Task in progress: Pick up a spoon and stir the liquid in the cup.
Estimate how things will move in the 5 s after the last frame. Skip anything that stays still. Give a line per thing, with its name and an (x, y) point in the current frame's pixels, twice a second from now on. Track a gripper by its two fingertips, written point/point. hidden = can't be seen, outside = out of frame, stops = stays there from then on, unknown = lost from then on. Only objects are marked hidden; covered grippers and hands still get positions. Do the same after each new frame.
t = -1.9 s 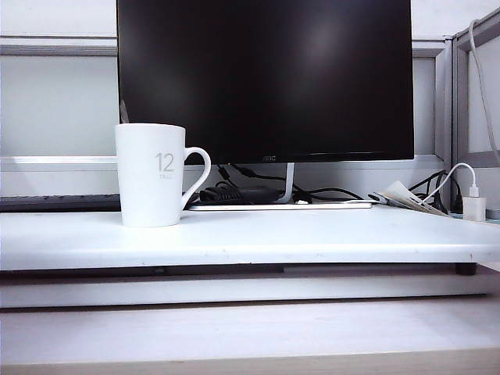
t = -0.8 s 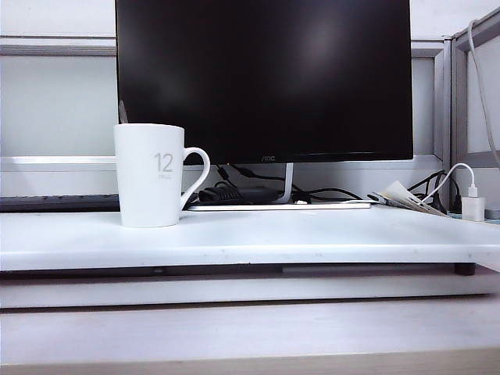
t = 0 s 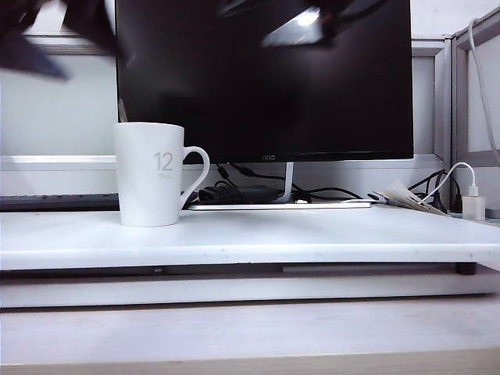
metal spoon: (137, 160) (137, 160) (137, 160) (137, 160) (137, 160) (137, 160) (138, 160) (135, 137) (160, 118) (162, 117) (164, 130)
robot's left gripper: (78, 78)/(134, 60) (19, 100)/(80, 105) (53, 104)/(107, 98) (59, 104)/(112, 96) (56, 110)/(109, 102) (47, 107)/(102, 99) (47, 106)/(101, 99) (45, 107)/(100, 100) (79, 72)/(129, 60) (98, 105)/(147, 91) (98, 106)/(147, 91)
robot's right gripper: (225, 6)/(267, 40) (123, 31)/(168, 67) (104, 80)/(150, 108) (102, 99)/(141, 118) (105, 97)/(127, 108) (105, 107)/(127, 117) (111, 111)/(120, 116) (119, 96)/(119, 97) (163, 51)/(163, 52) (165, 78)/(166, 79) (152, 85)/(153, 85)

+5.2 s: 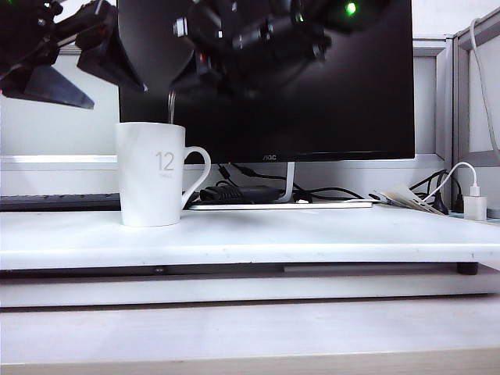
metal spoon: (170, 139) (157, 125) (164, 133) (147, 115) (156, 116) (145, 109) (152, 114) (163, 151) (165, 140) (163, 134) (141, 159)
robot's right gripper: (165, 92)/(166, 92) (149, 73)/(150, 74) (158, 82)/(158, 83) (138, 76)/(139, 76) (152, 65)/(153, 65) (141, 79)/(141, 79) (154, 69)/(154, 69) (147, 92)/(147, 93) (151, 74)/(151, 74) (145, 78)/(158, 84) (143, 63)/(172, 76)

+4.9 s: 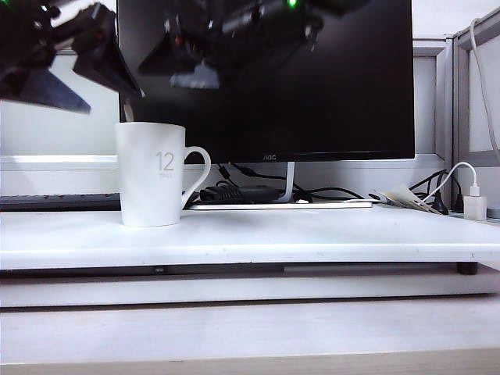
robot's left gripper: (94, 114)/(144, 100) outside outside outside outside/(9, 101) outside outside outside outside stops
robot's right gripper: (137, 72)/(166, 85) outside outside outside (436, 101)/(479, 115) (474, 201)/(479, 203) (473, 200)/(477, 201) (486, 139)/(490, 141) outside outside outside

